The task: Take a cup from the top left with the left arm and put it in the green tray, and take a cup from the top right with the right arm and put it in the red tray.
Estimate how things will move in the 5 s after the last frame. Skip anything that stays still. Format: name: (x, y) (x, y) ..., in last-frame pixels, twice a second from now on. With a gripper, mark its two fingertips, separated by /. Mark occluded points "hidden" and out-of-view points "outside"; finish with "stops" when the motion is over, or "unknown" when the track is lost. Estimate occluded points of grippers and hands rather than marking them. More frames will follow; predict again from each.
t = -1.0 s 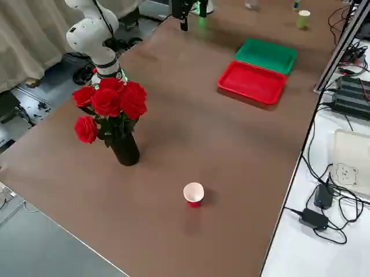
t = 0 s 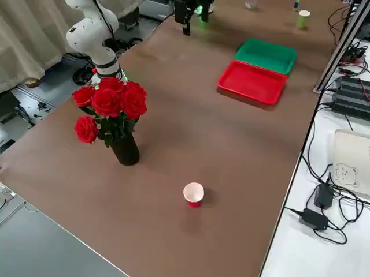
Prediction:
red paper cup: (194, 194) (194, 194) (194, 194) (194, 194) (194, 194) (194, 194) (194, 194) (194, 194) (194, 194) (195, 194) (211, 150)
green paper cup: (303, 19) (303, 19) (303, 19) (303, 19) (303, 13) (304, 7) (294, 16) (281, 28) (269, 40) (270, 45) (270, 47)
robot's left gripper: outside outside (303, 9)/(304, 4) (301, 17)/(302, 13) (301, 18)/(301, 17) (306, 8)/(306, 7) (292, 12)/(292, 11) (280, 24)/(280, 24) (270, 40)/(270, 40) (270, 45)/(270, 45) (270, 49)/(270, 47)
robot's right gripper: (187, 36)/(204, 23) (199, 71)/(215, 58) (193, 116)/(211, 102) (199, 163)/(215, 148) (194, 186)/(208, 169) (197, 189)/(209, 173) (198, 189)/(207, 177) (198, 189)/(203, 181) (198, 188)/(200, 184) (199, 186)/(199, 186) (211, 161)/(212, 160)

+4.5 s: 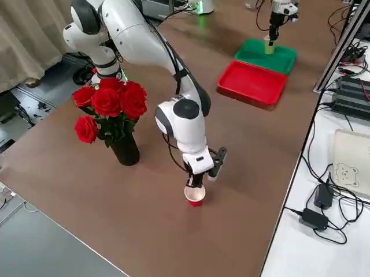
red paper cup: (195, 194) (211, 150) (227, 106) (236, 86) (241, 80) (245, 75) (248, 75) (249, 78) stops
robot's left gripper: (270, 45)/(270, 45) (270, 49)/(270, 47) (282, 33)/(279, 28) outside outside outside stops
robot's right gripper: (199, 186)/(199, 186) (211, 161)/(212, 160) (234, 101)/(235, 101) (247, 65)/(247, 65) (251, 48)/(251, 48) (252, 65)/(253, 65) (253, 72)/(254, 72) (251, 75)/(254, 74) (252, 69)/(265, 64) (258, 66)/(273, 62) (244, 71)/(261, 66)

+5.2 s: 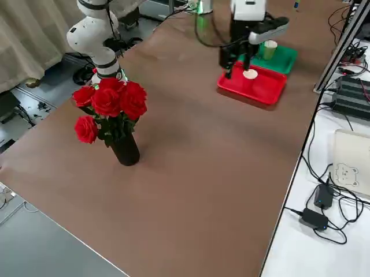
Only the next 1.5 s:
robot's right gripper: (228, 78)/(244, 70) (208, 66)/(221, 57) (202, 45)/(215, 35) (203, 46)/(216, 35)

